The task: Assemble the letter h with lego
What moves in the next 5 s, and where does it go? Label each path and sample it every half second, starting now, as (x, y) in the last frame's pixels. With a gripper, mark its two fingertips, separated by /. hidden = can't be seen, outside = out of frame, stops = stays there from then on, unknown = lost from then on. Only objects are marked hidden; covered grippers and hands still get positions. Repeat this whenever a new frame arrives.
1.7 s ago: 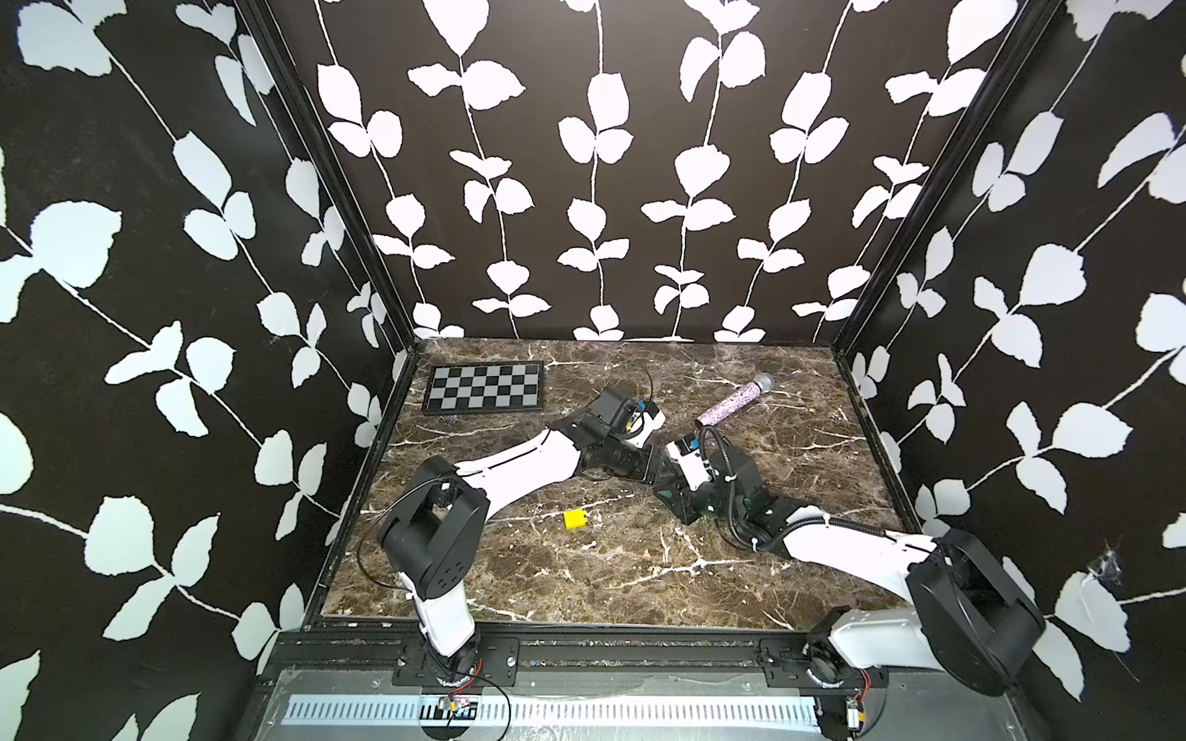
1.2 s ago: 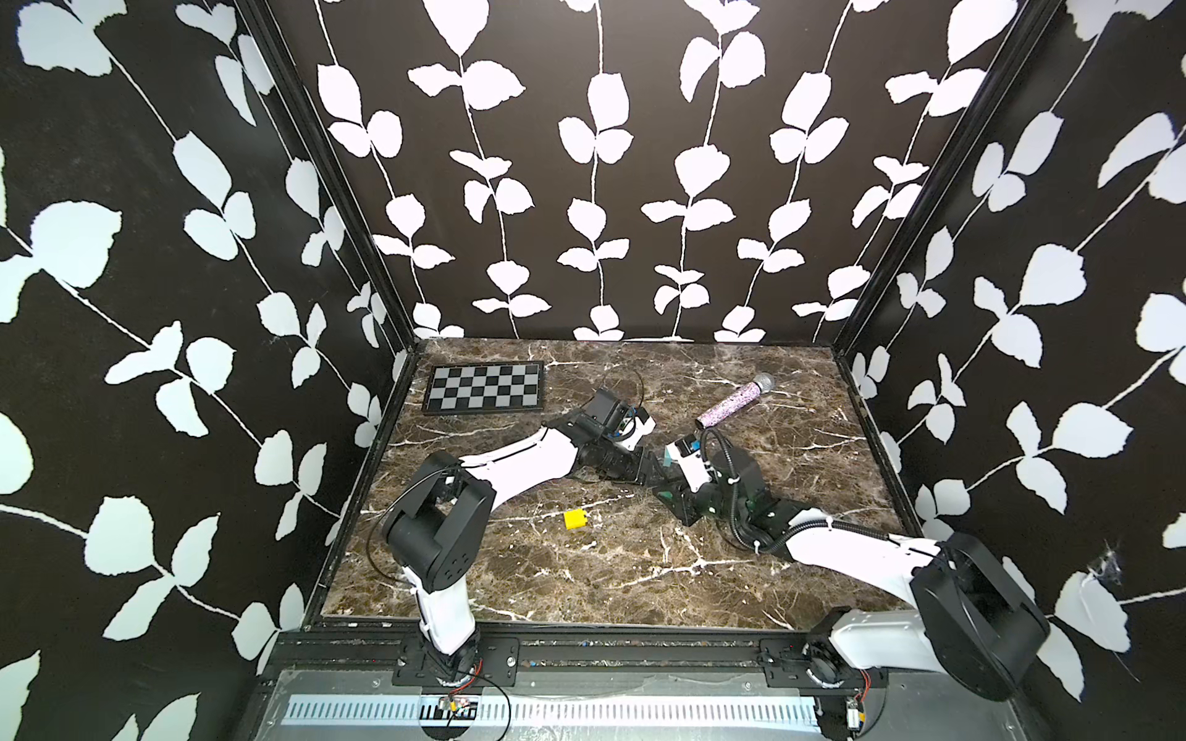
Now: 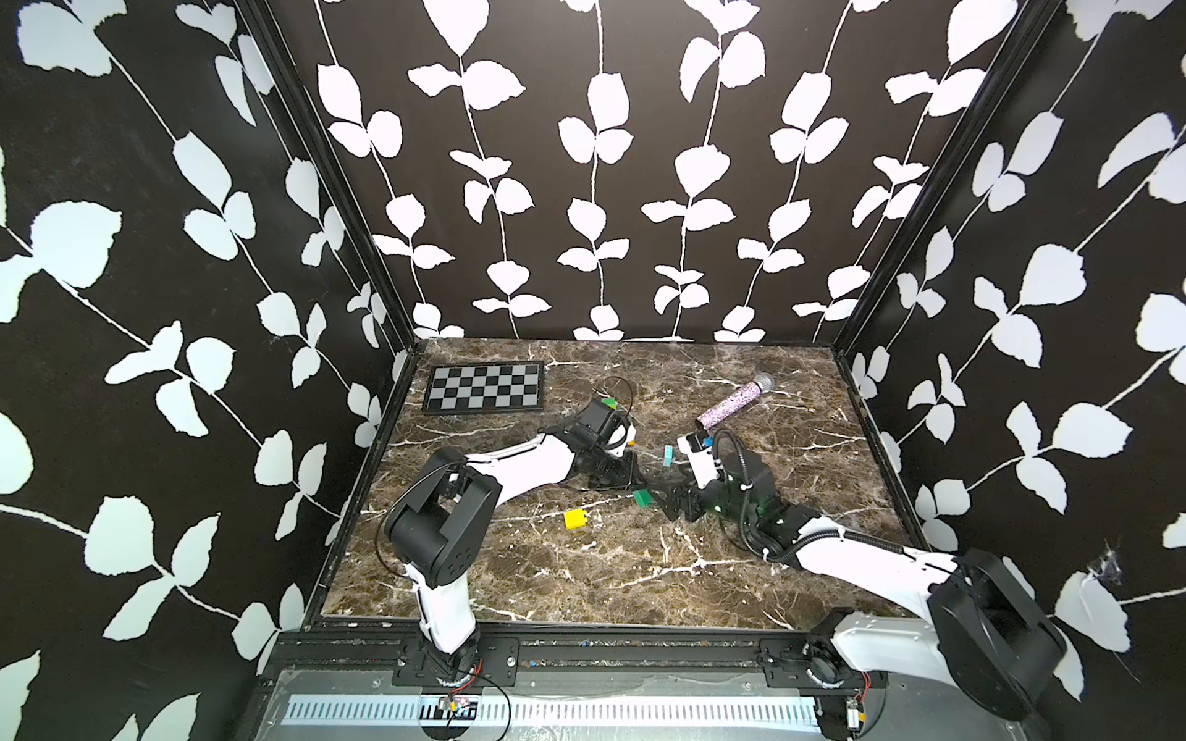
yellow lego brick: (574, 519) (574, 519) (574, 519) (574, 519) (574, 519) (574, 519) (574, 519) (578, 518) (590, 510) (610, 493) (639, 475)
robot's left gripper: (640, 486)/(644, 486) (651, 489)/(657, 490) (644, 492)/(650, 493) (635, 489)/(658, 492) (571, 494)/(616, 489) (554, 517)/(597, 508) (558, 523)/(593, 518) (566, 517)/(587, 514) (586, 512)/(603, 509) (606, 483)/(621, 476) (636, 470)/(648, 462)
robot's right gripper: (647, 489)/(676, 471) (690, 468)/(731, 468) (697, 466)/(739, 470) (697, 466)/(739, 471) (696, 467)/(737, 471) (694, 468)/(735, 472) (690, 471)/(730, 474) (687, 474)/(726, 475) (682, 475)/(718, 475) (649, 486)/(666, 478) (641, 486)/(657, 478)

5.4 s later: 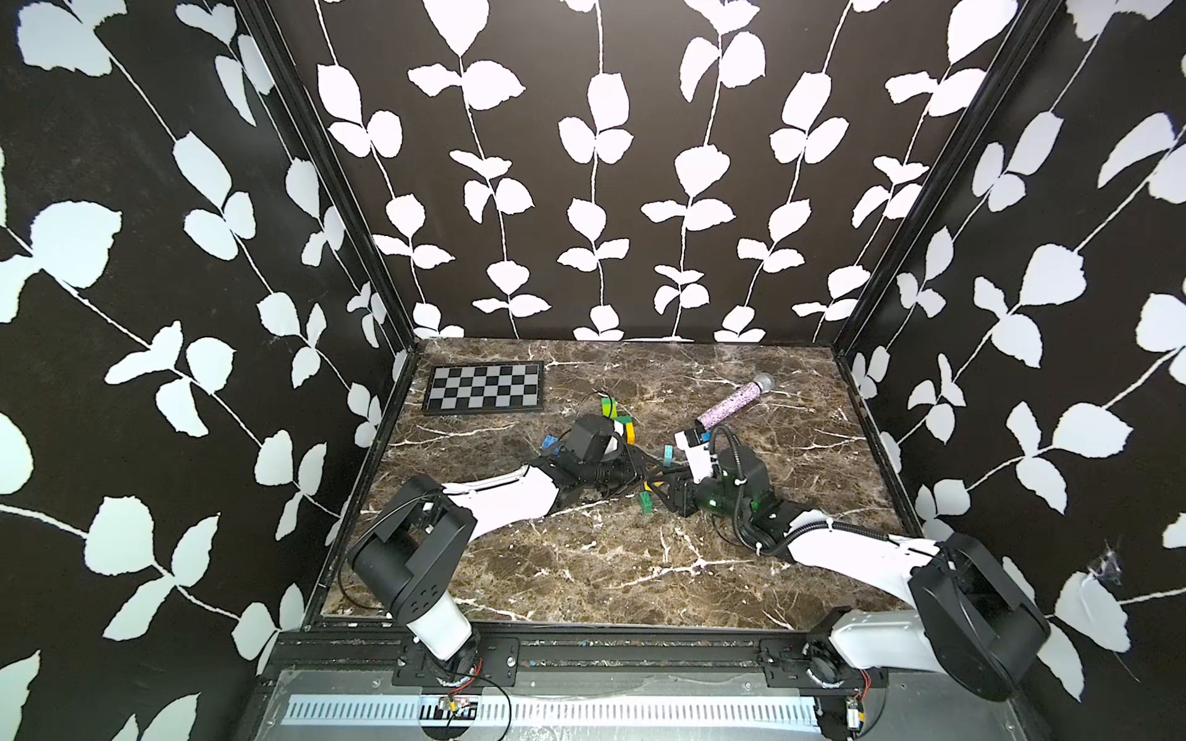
yellow lego brick: (654, 484) (661, 481) (666, 475) (636, 469) hidden hidden hidden hidden (602, 509) stops
robot's left gripper: (650, 479)/(661, 470) (657, 477)/(668, 468) (618, 470)/(648, 451) (511, 478)/(552, 461) (492, 491)/(535, 474) (496, 496)/(539, 479) (500, 497)/(542, 480) (500, 496)/(542, 479) (523, 486)/(565, 478) (548, 433)/(582, 439) (548, 442)/(575, 451)
robot's right gripper: (648, 481)/(662, 475) (657, 478)/(662, 477) (664, 475)/(669, 473) (610, 481)/(616, 478) (592, 500)/(598, 498) (596, 511)/(602, 510) (590, 514)/(612, 510) (569, 508)/(614, 497) (647, 456)/(692, 447) (656, 495)/(697, 480) (656, 490)/(698, 475)

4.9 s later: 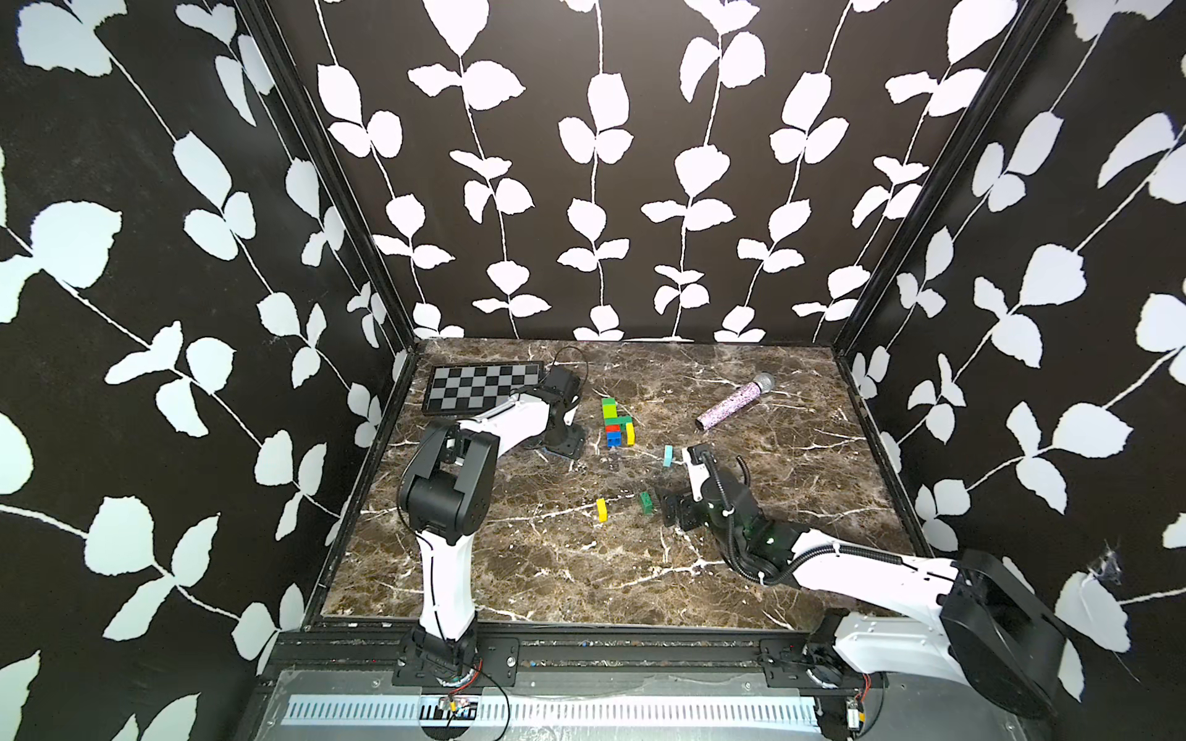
robot's left gripper: (547, 441)/(576, 450) (550, 445)/(574, 452) (556, 449)/(582, 453) (597, 477)/(627, 474) (595, 497)/(624, 491) (596, 507)/(625, 501) (599, 506)/(628, 500) (604, 506)/(633, 502) stops
robot's right gripper: (656, 489)/(698, 475) (656, 491)/(698, 476) (668, 482)/(709, 473) (688, 476)/(728, 477) (684, 476)/(724, 477) (682, 477)/(721, 478) stops

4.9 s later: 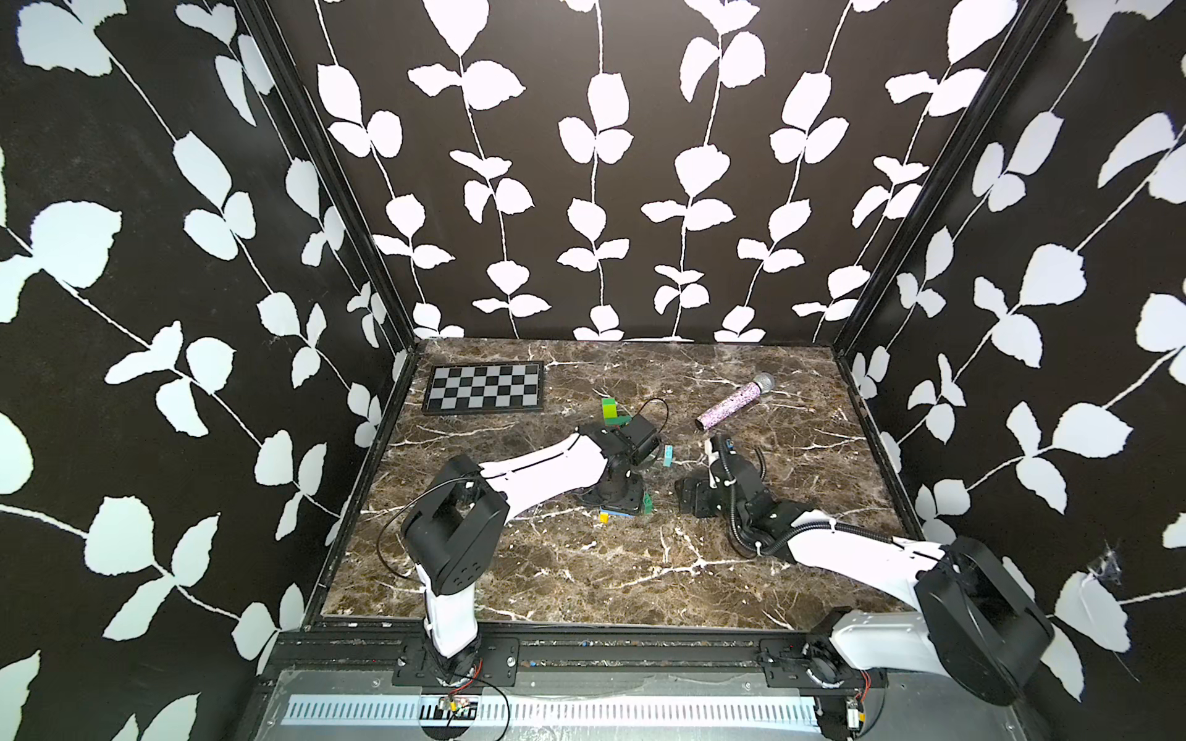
robot's left gripper: (604, 505)/(633, 510) (602, 506)/(630, 511) (602, 507)/(631, 513) (604, 511)/(633, 517) (604, 511)/(633, 518) (606, 503)/(636, 505) (616, 503)/(645, 499) stops

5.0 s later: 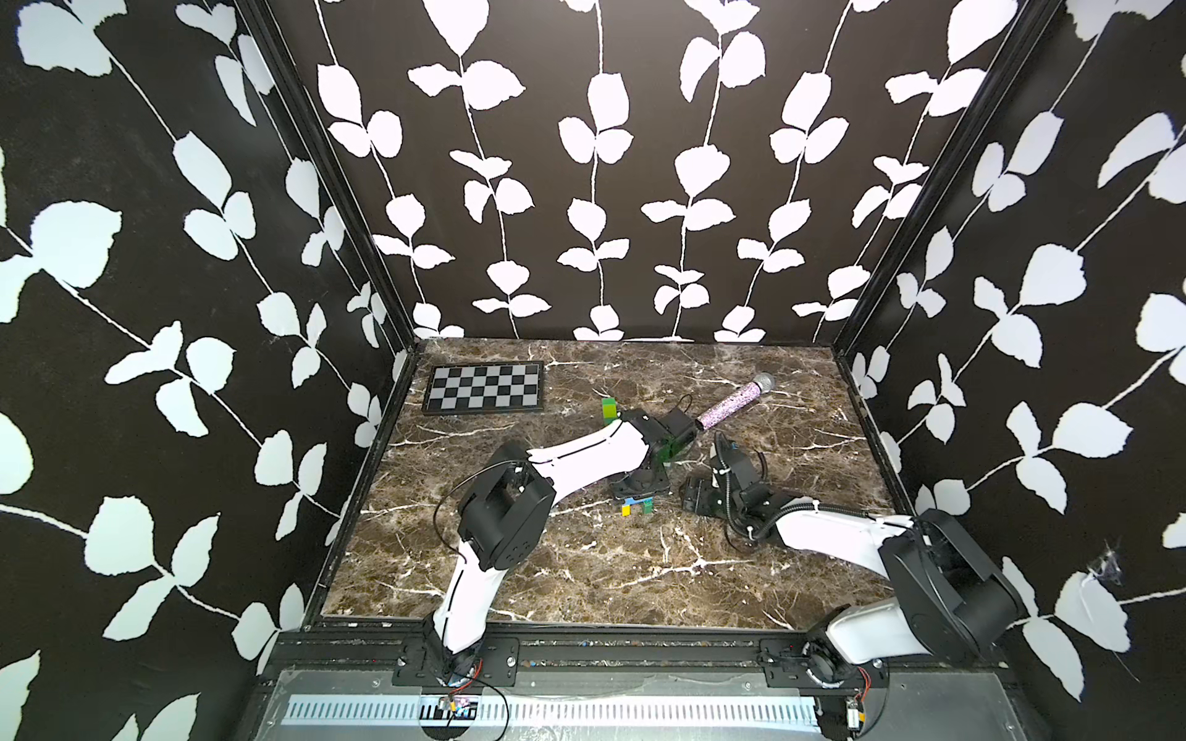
robot's right gripper: (681, 490)/(713, 497) (681, 491)/(713, 498) (680, 493)/(712, 499) (674, 500)/(675, 501) (655, 509)/(656, 509) stops

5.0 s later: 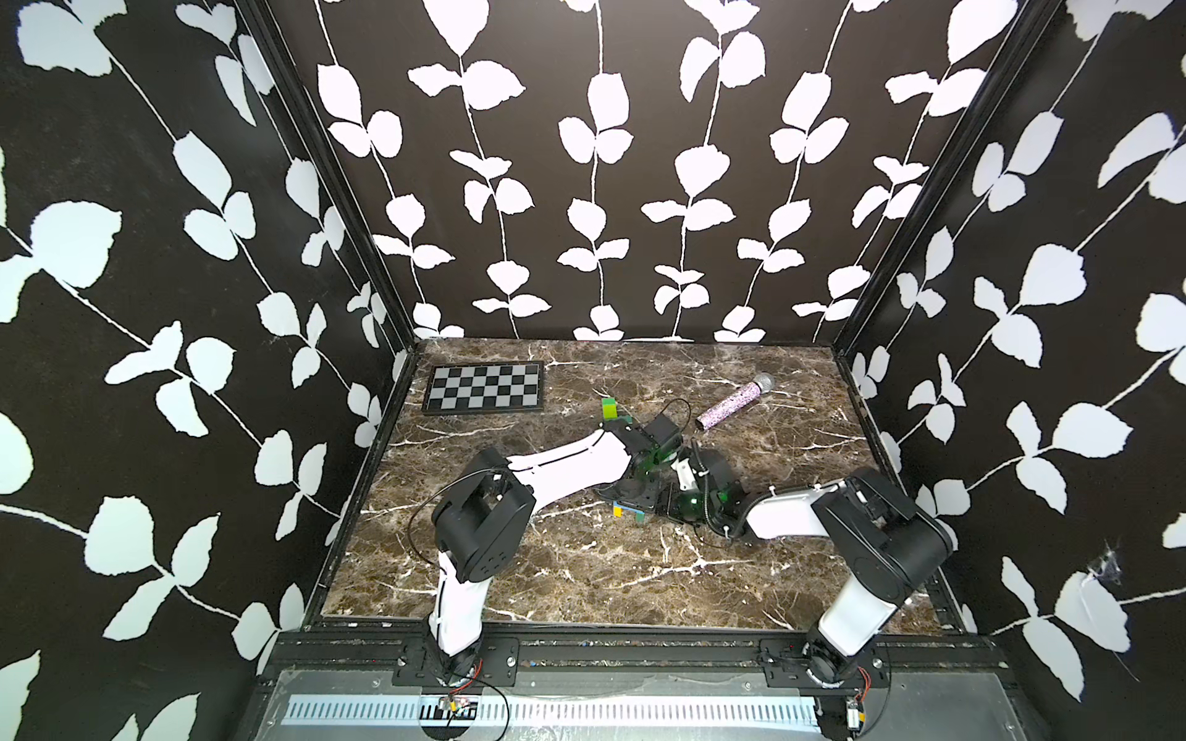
robot's left gripper: (617, 499)/(645, 506) (616, 498)/(643, 507) (616, 494)/(643, 504) (611, 494)/(654, 505) (604, 458)/(650, 461) (648, 434)/(682, 436) (659, 455)/(680, 458) (666, 455)/(675, 456) (670, 455)/(675, 455) (670, 434)/(675, 435) (617, 492)/(622, 494)
robot's right gripper: (646, 507)/(647, 507) (645, 507)/(646, 508) (650, 503)/(650, 503) (665, 493)/(672, 495) (697, 479)/(712, 484) (723, 478)/(741, 484) (729, 482)/(745, 488) (725, 482)/(739, 488) (726, 478)/(739, 484) (732, 482)/(744, 487) (699, 483)/(713, 486)

